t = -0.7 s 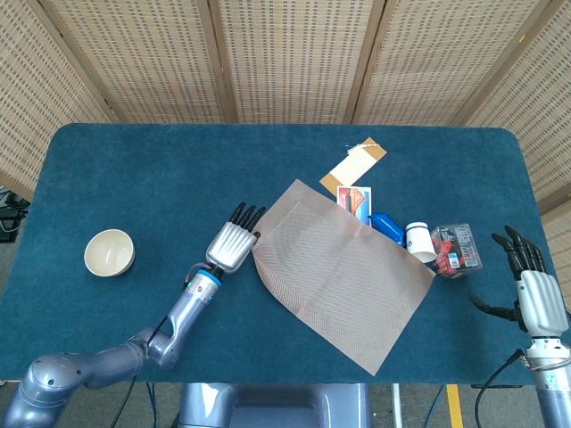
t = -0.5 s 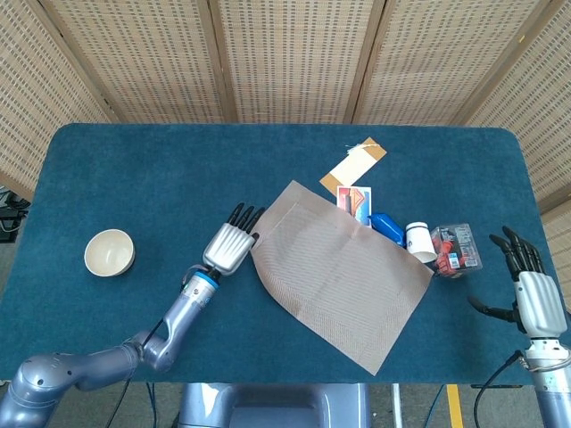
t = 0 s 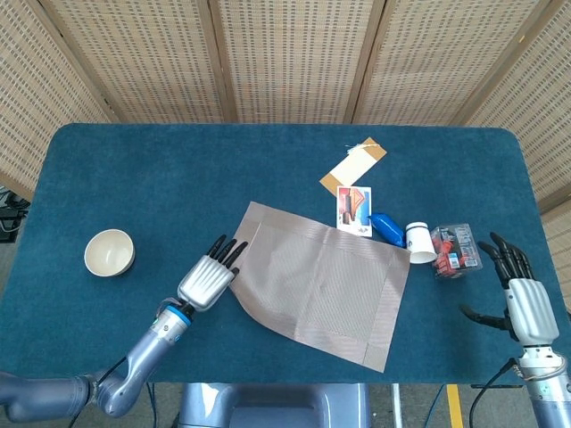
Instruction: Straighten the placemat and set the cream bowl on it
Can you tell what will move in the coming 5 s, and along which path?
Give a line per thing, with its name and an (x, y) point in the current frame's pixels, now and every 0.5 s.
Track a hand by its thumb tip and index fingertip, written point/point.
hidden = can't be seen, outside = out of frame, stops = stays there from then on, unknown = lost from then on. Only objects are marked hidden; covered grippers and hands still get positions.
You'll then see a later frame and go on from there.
beige woven placemat: (319, 284) (311, 296) (303, 306) stops
cream bowl: (110, 252) (110, 252) (110, 252) (110, 252) (110, 252) (110, 252) (110, 252) (110, 252) (110, 252) (120, 249) (140, 249)
left robot hand: (233, 279)/(237, 269) (230, 308)/(234, 299) (227, 333)/(235, 320) (214, 340)/(240, 310) (167, 327)/(196, 282) (112, 302)/(129, 249) (90, 296)/(100, 257) (103, 290)/(110, 256) (113, 279)/(116, 260) (114, 273)/(116, 264) (128, 272)/(130, 265)
right robot hand: (460, 307)/(478, 243) (455, 312)/(471, 248) (449, 317)/(464, 253) (443, 322)/(456, 258) (437, 329)/(447, 265) (433, 334)/(439, 271) stops

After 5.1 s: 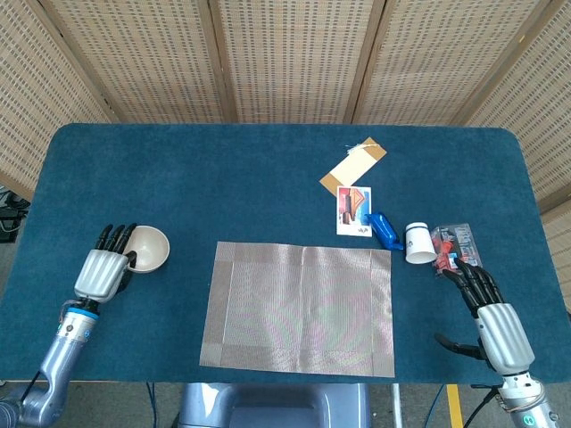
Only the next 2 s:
cream bowl: (145, 249) (214, 260) (271, 286) (271, 299) (271, 300)
left robot hand: (132, 272)/(133, 265) (194, 282)/(196, 275) (251, 303)/(254, 297) (255, 317)/(275, 287) (217, 308)/(239, 267)

